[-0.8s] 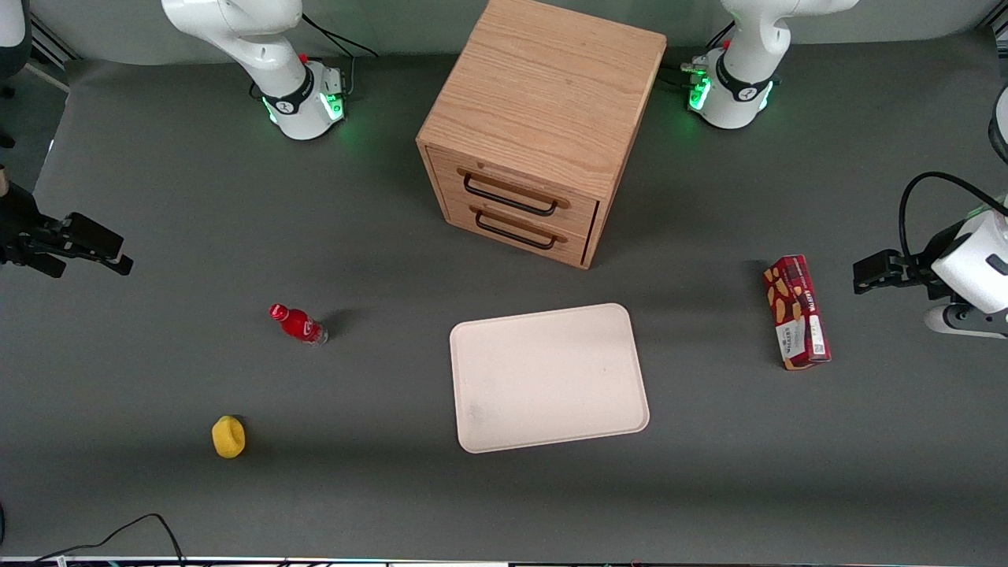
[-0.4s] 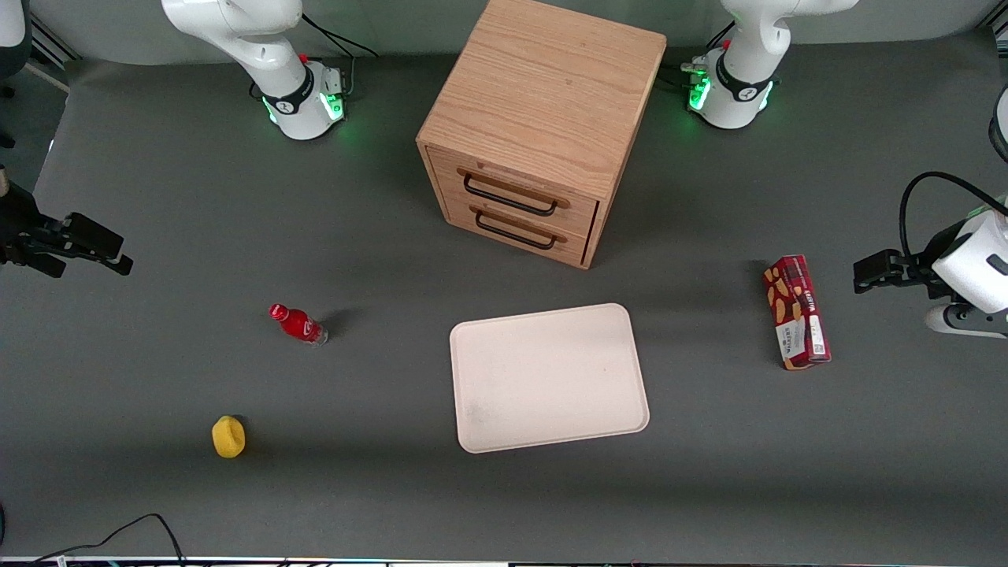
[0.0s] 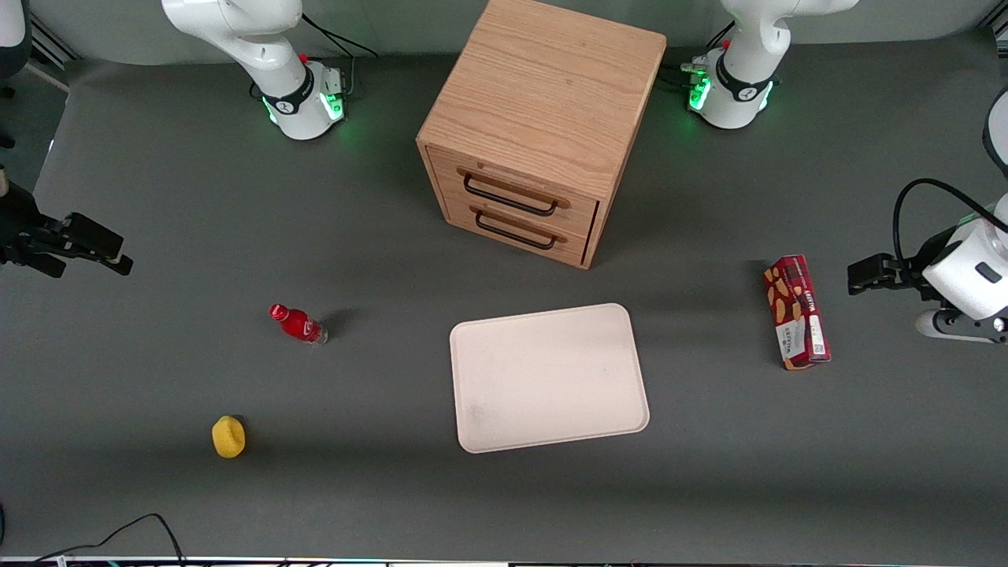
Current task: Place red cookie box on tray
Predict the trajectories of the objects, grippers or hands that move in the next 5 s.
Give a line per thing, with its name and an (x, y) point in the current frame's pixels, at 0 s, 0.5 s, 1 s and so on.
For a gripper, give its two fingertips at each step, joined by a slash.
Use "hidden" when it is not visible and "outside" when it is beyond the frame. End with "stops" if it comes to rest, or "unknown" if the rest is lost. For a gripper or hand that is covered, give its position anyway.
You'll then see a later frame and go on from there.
red cookie box: (795, 312) (795, 312) (795, 312) (795, 312) (795, 312) (795, 312) (795, 312) (794, 311) (776, 312) (709, 331) (641, 350)
gripper: (854, 288)/(920, 294) (849, 290)/(915, 295) (849, 291)/(913, 296) (837, 288)/(899, 292) (805, 299)/(858, 303) (775, 305)/(822, 310) (803, 303)/(850, 308) (787, 310)/(823, 313) (788, 308)/(793, 309) (695, 331)/(699, 330) (612, 357)/(615, 356)

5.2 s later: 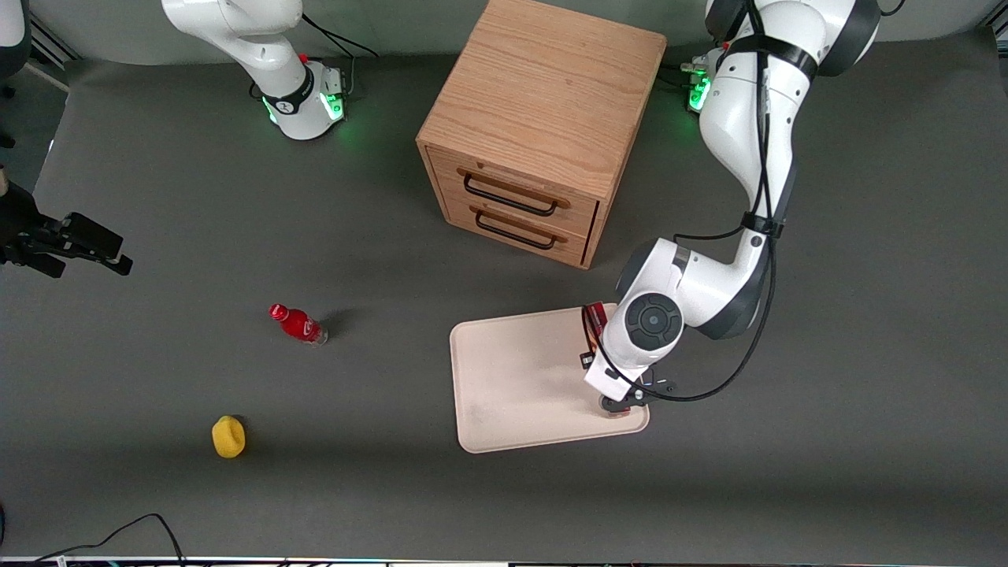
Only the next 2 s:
gripper: (608, 360)/(611, 360) (606, 364)/(634, 358) (708, 346)/(763, 337) (860, 311)/(922, 307) (895, 269)/(962, 263)

